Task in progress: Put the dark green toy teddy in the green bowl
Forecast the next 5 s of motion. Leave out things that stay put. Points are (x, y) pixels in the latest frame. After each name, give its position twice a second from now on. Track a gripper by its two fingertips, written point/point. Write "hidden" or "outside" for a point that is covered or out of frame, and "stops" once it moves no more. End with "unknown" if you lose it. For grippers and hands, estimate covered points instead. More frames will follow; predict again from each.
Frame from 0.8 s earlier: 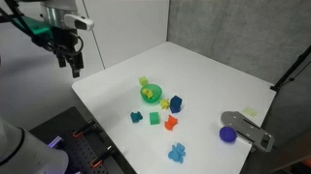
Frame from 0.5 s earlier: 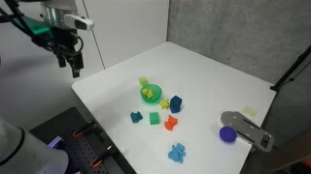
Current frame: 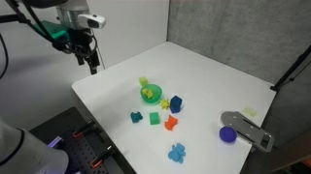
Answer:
dark green toy teddy: (137, 117) (137, 117) (137, 117) (137, 117) (137, 117) (137, 117) (136, 117) (136, 115) (139, 106) (147, 91) (153, 88)
gripper: (93, 75)/(82, 66) (118, 78)/(108, 70) (133, 91)/(123, 84) (143, 104)/(132, 98) (144, 104)/(134, 98) (141, 111)/(130, 105) (139, 117)/(129, 111) (138, 120)/(131, 116) (141, 109)/(137, 106) (149, 93)/(145, 91) (157, 86)/(150, 83)

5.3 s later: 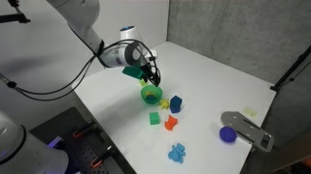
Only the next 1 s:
gripper: (157, 86)/(147, 82) (152, 84)/(142, 79) (144, 81)/(133, 74)

